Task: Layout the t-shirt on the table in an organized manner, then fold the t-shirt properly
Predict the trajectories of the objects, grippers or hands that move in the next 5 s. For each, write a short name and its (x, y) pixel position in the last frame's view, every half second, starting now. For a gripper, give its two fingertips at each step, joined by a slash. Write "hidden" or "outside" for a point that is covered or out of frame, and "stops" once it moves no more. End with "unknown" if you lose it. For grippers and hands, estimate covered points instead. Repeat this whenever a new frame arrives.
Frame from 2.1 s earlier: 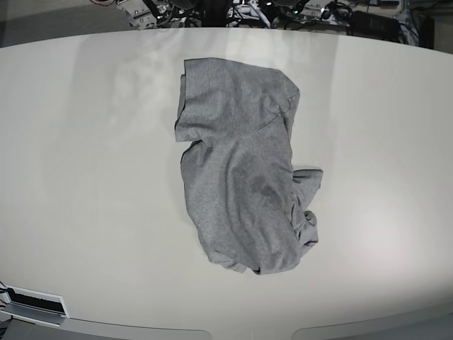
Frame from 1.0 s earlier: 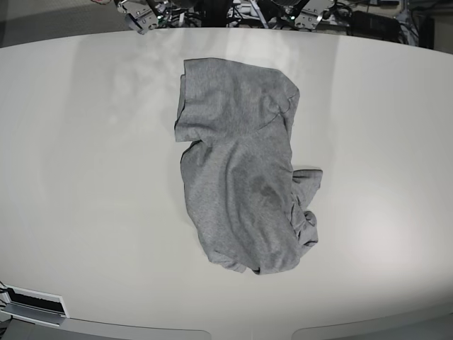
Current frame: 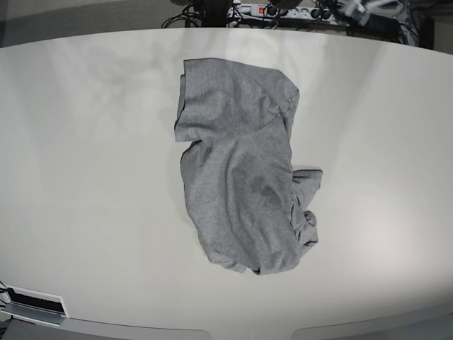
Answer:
grey t-shirt: (245, 167) (245, 167) (245, 167) (245, 167) (245, 167) (245, 167) (244, 166) (246, 161) (251, 154) (265, 140) (265, 140)
robot's left gripper: outside (364, 51)/(364, 51) (369, 99)/(369, 99) (370, 142)/(369, 142) (338, 180)/(337, 179) (304, 233)/(303, 232) (285, 224)/(284, 224) (288, 193)/(288, 193) (328, 141)/(328, 141) (313, 84)/(313, 83) (316, 150)/(316, 149)
robot's right gripper: outside (127, 12)/(126, 13) (215, 69)/(214, 70) (266, 64)/(265, 65) (269, 78)/(268, 79) (273, 80)/(272, 81) (270, 81)/(269, 82) (268, 75)/(267, 76) (203, 81)/(202, 82) (200, 146)/(199, 146) (269, 78)/(268, 79)

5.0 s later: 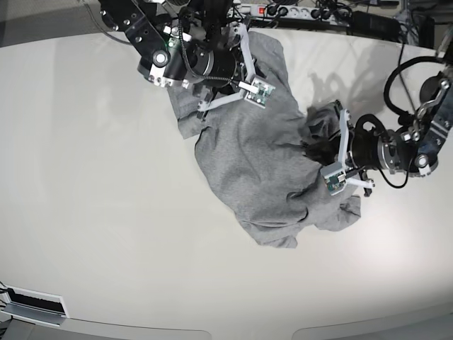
grey t-shirt: (265, 140) (264, 129) (263, 118) (261, 117) (258, 120) (249, 117) (245, 117) (244, 119) (246, 121) (250, 125) (252, 126)
robot's left gripper: (316, 150)/(316, 149) (306, 161)/(306, 161) (307, 87)/(307, 87) (254, 125)/(254, 124) (288, 169)/(287, 169) (306, 115)/(306, 114) (282, 97)/(281, 97) (264, 142)/(263, 142) (284, 153)/(284, 153) (287, 185)/(287, 185) (322, 169)/(321, 169)
robot's right gripper: (269, 78)/(268, 79) (247, 86)/(246, 87) (187, 135)/(187, 135) (210, 153)/(209, 154) (236, 72)/(236, 73) (200, 98)/(200, 99) (176, 164)/(175, 164) (221, 146)/(220, 147) (242, 93)/(242, 94) (275, 93)/(257, 110) (277, 102)/(261, 118)

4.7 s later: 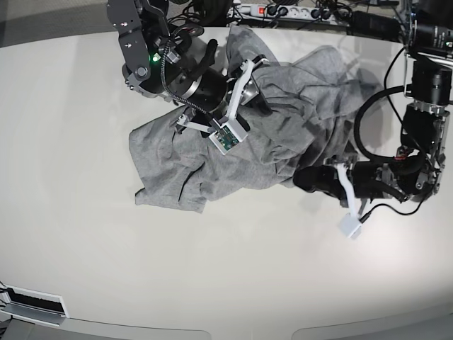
grey t-shirt: (251, 125) (252, 127) (250, 130) (235, 138) (229, 141) (222, 143) (224, 145) (233, 150) (248, 154) (262, 166) (268, 171)
robot's left gripper: (304, 176)/(304, 176) (332, 163)/(332, 163) (343, 160)/(343, 160) (338, 154)/(338, 154) (314, 136)/(297, 124) (309, 151)/(308, 150) (323, 156)/(322, 155) (327, 163)/(326, 162) (376, 184)/(375, 183) (399, 206)/(398, 206) (416, 234)/(401, 228)
robot's right gripper: (280, 108)/(261, 125) (266, 112)/(264, 115) (236, 144)/(234, 147) (141, 172)/(138, 173) (166, 153)/(140, 168) (190, 114)/(166, 133) (197, 67)/(177, 85) (199, 80)/(188, 89) (155, 96)/(153, 99) (161, 106)/(159, 109) (138, 132)/(136, 134)

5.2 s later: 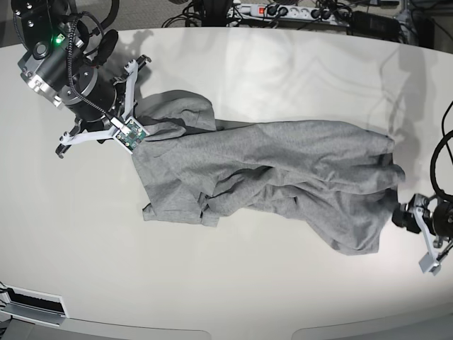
robot's left gripper: (417, 219)/(401, 213) (395, 146)/(383, 139) (421, 147)/(408, 147) (396, 141)/(385, 146) (390, 130)/(380, 139) (379, 161)/(375, 165) (394, 170)/(394, 170) (400, 151)/(400, 151) (388, 135)/(367, 142) (364, 136)/(363, 136) (432, 180)/(431, 180)
robot's right gripper: (139, 133)/(137, 135) (140, 133)/(137, 136) (146, 130)/(144, 133) (148, 129)/(146, 131) (149, 127)/(147, 130) (150, 128)/(147, 131) (134, 121)/(132, 124) (131, 123)/(129, 126) (131, 124)/(129, 127) (131, 124)/(129, 127) (108, 139)/(106, 142)

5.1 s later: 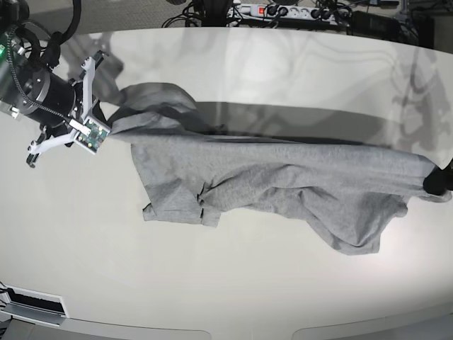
grey t-shirt: (268, 171) (266, 180) (241, 209) (238, 258) (239, 282) (231, 240) (236, 203) (249, 168) (251, 139) (251, 132) (251, 132)
robot's left gripper: (433, 181)/(432, 181) (452, 193)/(451, 193) outside outside outside (433, 328)/(433, 327) (407, 215)/(406, 214) (400, 129)/(399, 128) (409, 106)/(401, 95) (444, 204)/(433, 191) (440, 206)/(429, 212)
robot's right gripper: (111, 126)/(109, 129) (92, 141)/(89, 144) (58, 211)/(55, 214) (3, 293)/outside outside (1, 262)/outside (40, 159)/(39, 162) (73, 87)/(72, 89) (80, 38)/(72, 60) (89, 110)/(74, 142) (109, 175)/(87, 183)

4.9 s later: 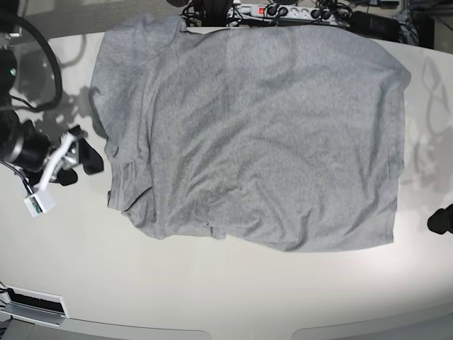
grey t-shirt: (251, 132) (251, 132) (251, 132) (251, 132) (251, 132) (253, 142) (250, 142) (256, 140) (265, 138) (273, 136) (277, 135)
robot's left gripper: (444, 214)/(431, 218) (435, 179)/(422, 186) (413, 162)/(399, 170) (403, 166)/(392, 171) (381, 166)/(381, 167) (414, 189)/(413, 189) (413, 181)/(413, 182) (435, 184)/(435, 184) (436, 185)/(435, 185) (436, 185)/(436, 185) outside
robot's right gripper: (103, 168)/(81, 181) (128, 176)/(110, 177) (144, 172)/(134, 173) (143, 171)/(133, 172) (137, 170)/(135, 170) (103, 174)/(103, 174) (99, 182)/(98, 183) (104, 154)/(104, 154) (113, 118)/(113, 120) (121, 79)/(120, 80) (116, 77)/(116, 78)

